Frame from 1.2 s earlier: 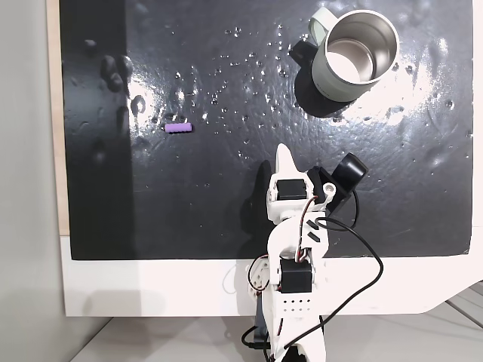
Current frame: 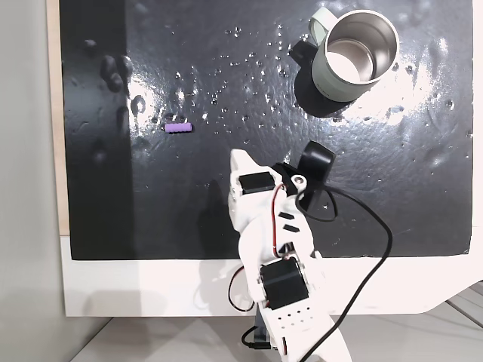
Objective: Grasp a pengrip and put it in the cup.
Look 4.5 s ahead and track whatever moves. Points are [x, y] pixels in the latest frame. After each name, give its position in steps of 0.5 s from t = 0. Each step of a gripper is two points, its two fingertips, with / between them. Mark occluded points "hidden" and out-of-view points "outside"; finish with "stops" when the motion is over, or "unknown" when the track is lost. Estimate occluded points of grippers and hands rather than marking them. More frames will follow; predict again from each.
purple pen grip: [178, 128] [178, 128] hidden hidden hidden hidden hidden hidden [310, 83] [359, 50]
gripper: [240, 155]/[240, 154] [195, 142]/[198, 113] [181, 129]/[183, 104] [175, 141]/[176, 115] [180, 144]/[181, 121] [179, 141]/[179, 139] [165, 120]/[165, 118] [208, 106]/[208, 104] [320, 83]/[320, 81] [360, 49]/[361, 48]

